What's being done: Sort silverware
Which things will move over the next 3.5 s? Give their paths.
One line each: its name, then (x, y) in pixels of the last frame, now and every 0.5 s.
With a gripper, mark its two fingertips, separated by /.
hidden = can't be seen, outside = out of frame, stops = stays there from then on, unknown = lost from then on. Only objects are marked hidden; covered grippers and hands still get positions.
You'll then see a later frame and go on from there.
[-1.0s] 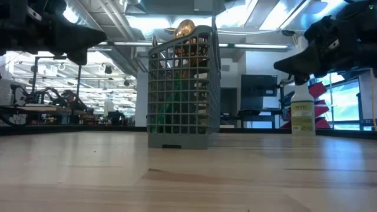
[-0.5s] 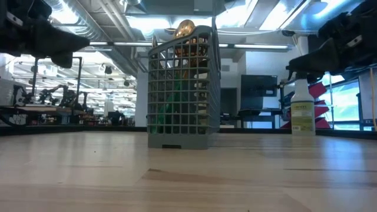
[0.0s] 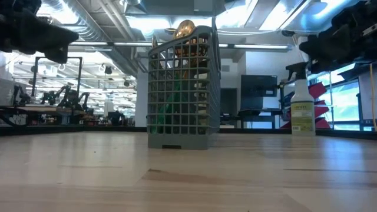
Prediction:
robot's left gripper: (78, 37)/(78, 37) (51, 23)/(51, 23) outside outside (91, 58)/(91, 58) (91, 61)/(91, 61) stops
robot's right gripper: (302, 44)/(302, 44) (308, 36)/(308, 36) outside (345, 17)/(344, 17) (293, 53)/(293, 53) stops

